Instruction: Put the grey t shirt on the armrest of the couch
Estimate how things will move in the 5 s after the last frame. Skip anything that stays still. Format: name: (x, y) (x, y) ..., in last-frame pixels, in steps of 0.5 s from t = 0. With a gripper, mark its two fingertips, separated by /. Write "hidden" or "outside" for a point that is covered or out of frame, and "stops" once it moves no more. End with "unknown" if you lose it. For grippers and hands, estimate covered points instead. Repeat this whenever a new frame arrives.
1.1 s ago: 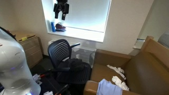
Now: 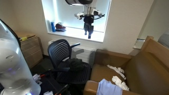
gripper: (90, 38)/(86, 35) (93, 46)/(91, 43) (89, 43)/(86, 41) (85, 48)/(83, 45) (81, 53)/(78, 50) (80, 56)/(77, 53) (79, 61)/(76, 57) (78, 62)/(75, 58) (77, 64)/(73, 60) (75, 65)/(73, 62) (74, 64)/(74, 64)

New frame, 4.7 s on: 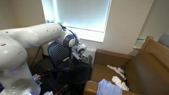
dark grey t-shirt: (74, 64) (75, 64) (75, 64) (77, 63) (78, 62) (80, 63) (87, 65) (88, 67) (93, 68) (99, 73) (98, 81)
gripper: (75, 65)/(73, 63) (74, 64)/(74, 64) (81, 57)/(81, 57) (85, 53)/(85, 53) (83, 51)/(83, 50) (86, 51)/(86, 51) (93, 49)/(93, 49) (90, 50)/(90, 50) (97, 52)/(97, 52) (113, 58)/(114, 58) (108, 57)/(109, 57)

